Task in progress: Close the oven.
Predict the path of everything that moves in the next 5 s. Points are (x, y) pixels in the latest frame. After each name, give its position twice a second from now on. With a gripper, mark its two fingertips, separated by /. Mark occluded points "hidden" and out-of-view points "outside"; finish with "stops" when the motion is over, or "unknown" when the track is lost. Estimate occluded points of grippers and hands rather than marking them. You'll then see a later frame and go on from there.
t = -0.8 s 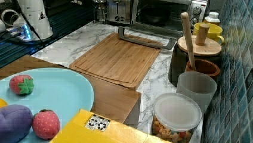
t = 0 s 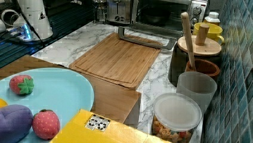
toaster oven glass door: (151, 33) (151, 33) (151, 33) (151, 33) (151, 33) (151, 33) (151, 33) (151, 33) (151, 33) (152, 29) (155, 23)
robot gripper: outside outside (128, 18)/(123, 16) (130, 27)/(124, 25) (131, 36)/(126, 35) (134, 40)/(128, 38) (137, 40)/(132, 38) (141, 39)/(135, 38) (143, 38)/(138, 37) outside outside

